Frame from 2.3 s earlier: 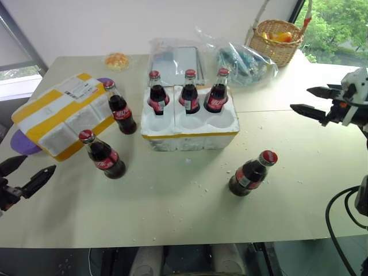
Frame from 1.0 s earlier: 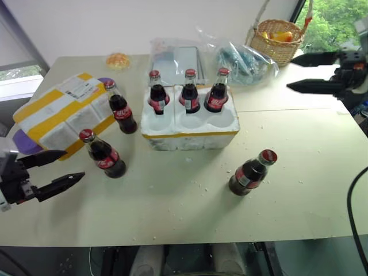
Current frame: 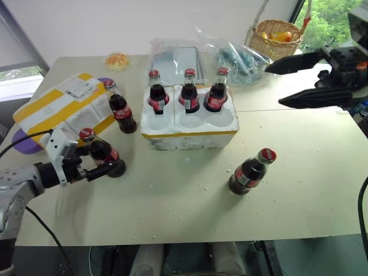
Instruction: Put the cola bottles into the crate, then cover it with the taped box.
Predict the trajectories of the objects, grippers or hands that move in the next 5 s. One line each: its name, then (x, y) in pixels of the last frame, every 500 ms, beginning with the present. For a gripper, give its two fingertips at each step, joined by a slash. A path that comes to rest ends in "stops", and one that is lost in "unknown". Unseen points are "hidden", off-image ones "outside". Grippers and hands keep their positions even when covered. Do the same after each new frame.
glass cola bottle: (105, 157) (107, 141) (137, 101) (174, 86) (189, 93) (192, 104) (194, 109) stops
left gripper: (106, 147)/(120, 163) (110, 134)/(121, 149) (142, 97)/(153, 117) (179, 83)/(188, 102) (193, 90)/(199, 107) (195, 101)/(199, 121) (175, 88)/(182, 112) (139, 80)/(151, 103) (117, 87)/(132, 102) (114, 92)/(130, 105) (124, 96)/(140, 108)
right gripper: (265, 71)/(278, 101) (264, 72)/(277, 102) (263, 75)/(273, 104) (265, 80)/(271, 108) (267, 83)/(270, 111) (266, 86)/(266, 114) (263, 86)/(263, 112) (260, 83)/(259, 109) (259, 80)/(258, 106) (260, 78)/(259, 103) (260, 76)/(257, 101)

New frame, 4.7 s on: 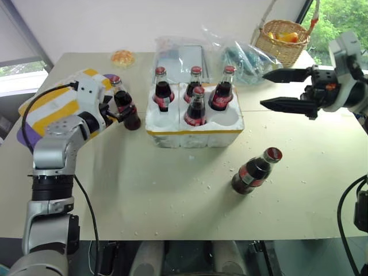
glass cola bottle: (122, 109) (128, 106) (124, 106) (133, 66) (158, 85) (163, 100) (161, 110) stops
glass cola bottle: (252, 173) (252, 173) (252, 173) (252, 173) (252, 173) (252, 173) (252, 173) (252, 173) (252, 173) (252, 173) (261, 148)
left gripper: (117, 94)/(134, 107) (128, 97)/(144, 108) (123, 98)/(138, 108) (138, 62)/(151, 75) (165, 81)/(173, 97) (165, 94)/(173, 111) (151, 85)/(160, 107) (148, 117)/(141, 148) (159, 122)/(152, 150) (163, 118)/(157, 147) (163, 118)/(158, 146)
right gripper: (262, 77)/(260, 102) (259, 75)/(256, 99) (258, 72)/(255, 98) (258, 74)/(254, 99) (261, 79)/(257, 103) (263, 80)/(258, 105) (267, 79)/(262, 105) (301, 103)/(290, 126) (300, 166)/(289, 191) (263, 164)/(254, 190) (260, 141)/(251, 163)

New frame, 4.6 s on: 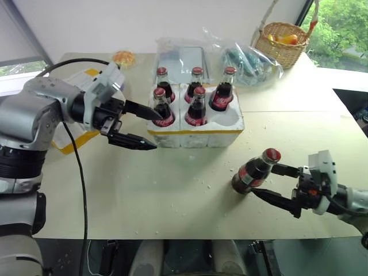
glass cola bottle: (252, 173) (263, 142) (275, 111) (256, 94) (224, 108) stops
white foam box with yellow tape: (70, 113) (70, 113) (70, 113) (70, 113) (70, 113) (70, 113) (70, 113) (71, 113) (73, 110) (72, 103) (97, 65)
left gripper: (163, 119)/(158, 147) (163, 117)/(158, 146) (162, 116)/(159, 144) (160, 116)/(159, 145) (145, 117)/(147, 145) (83, 134)/(97, 151) (34, 136)/(51, 148) (30, 128)/(44, 140) (36, 127)/(45, 137) (36, 120)/(41, 126) (47, 75)/(52, 81)
right gripper: (260, 165)/(251, 189) (260, 135)/(251, 157) (260, 106)/(251, 125) (242, 88)/(234, 105) (229, 97)/(221, 117) (269, 91)/(262, 113) (285, 80)/(281, 108) (282, 75)/(279, 105) (285, 72)/(281, 102) (288, 70)/(282, 101) (289, 77)/(282, 105)

